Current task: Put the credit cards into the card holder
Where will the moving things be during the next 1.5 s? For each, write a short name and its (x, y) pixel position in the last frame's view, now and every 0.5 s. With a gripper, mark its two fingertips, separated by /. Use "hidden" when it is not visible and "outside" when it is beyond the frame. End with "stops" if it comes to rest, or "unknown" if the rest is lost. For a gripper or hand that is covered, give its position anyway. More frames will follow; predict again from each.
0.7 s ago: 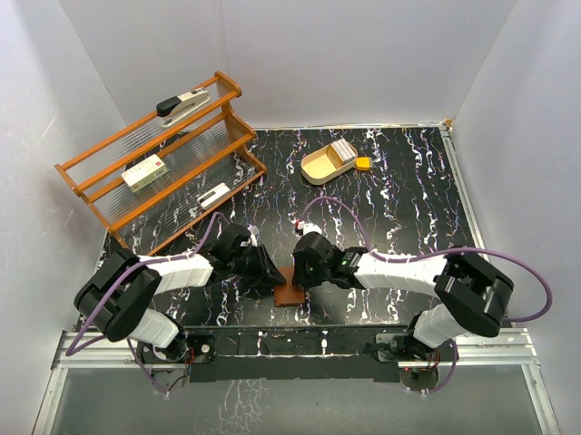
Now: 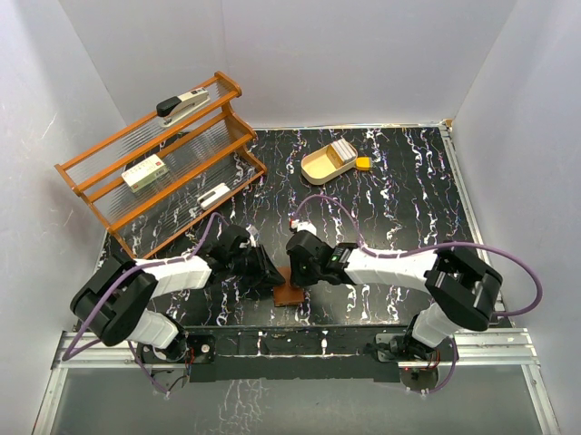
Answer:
robot's left gripper: (279, 283)/(284, 280) (250, 264)/(264, 258) (210, 232)/(240, 221) (180, 226)/(208, 219)
robot's right gripper: (292, 283)/(295, 283) (291, 281)/(296, 280) (287, 233)/(320, 227) (321, 215)/(354, 214)

